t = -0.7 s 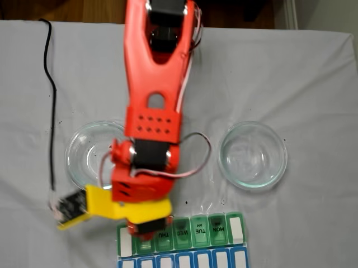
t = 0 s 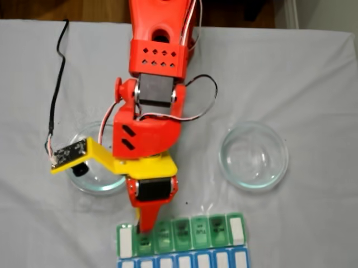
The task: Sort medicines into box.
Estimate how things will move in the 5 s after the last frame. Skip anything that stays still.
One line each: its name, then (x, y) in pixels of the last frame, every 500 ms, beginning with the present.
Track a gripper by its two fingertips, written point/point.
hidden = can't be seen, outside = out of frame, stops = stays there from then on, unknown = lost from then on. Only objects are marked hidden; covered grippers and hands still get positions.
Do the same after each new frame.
gripper: (144, 233)/(144, 233) (136, 244)/(136, 244) (148, 224)/(148, 224) (147, 223)/(147, 223) (147, 211)/(147, 211) (149, 200)/(149, 200) (148, 209)/(148, 209) (169, 162)/(169, 162) (171, 119)/(171, 119) (174, 116)/(174, 116) (169, 107)/(173, 105)

